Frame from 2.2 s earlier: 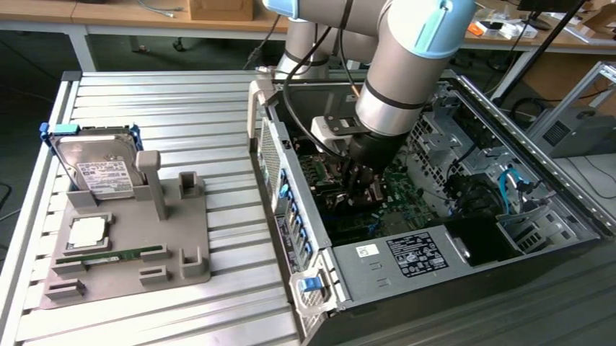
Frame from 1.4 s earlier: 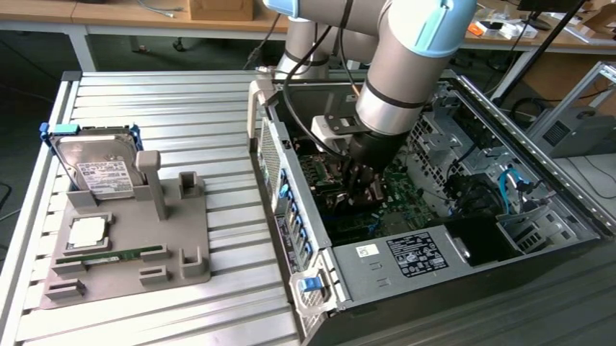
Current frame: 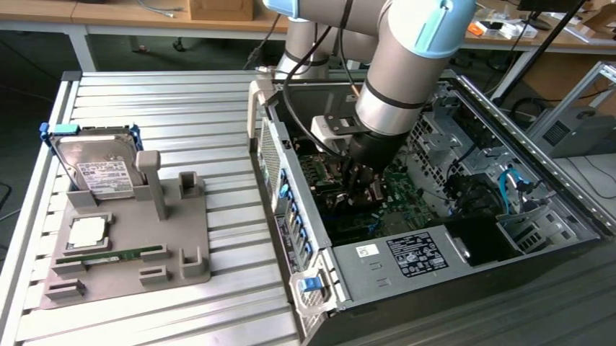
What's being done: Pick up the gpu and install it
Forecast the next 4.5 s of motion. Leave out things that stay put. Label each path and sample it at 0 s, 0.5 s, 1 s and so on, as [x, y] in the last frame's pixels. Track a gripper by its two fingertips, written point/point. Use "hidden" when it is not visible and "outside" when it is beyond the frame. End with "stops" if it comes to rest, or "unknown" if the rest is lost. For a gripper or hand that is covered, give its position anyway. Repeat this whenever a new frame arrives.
gripper: [340, 199]/[343, 208] [340, 199]/[343, 207] [340, 199]/[343, 207] [338, 196]/[345, 210] [336, 189]/[348, 215] [336, 186]/[350, 217] [336, 185]/[350, 216] [338, 180]/[352, 212] [340, 176]/[355, 208] [341, 173]/[356, 205]

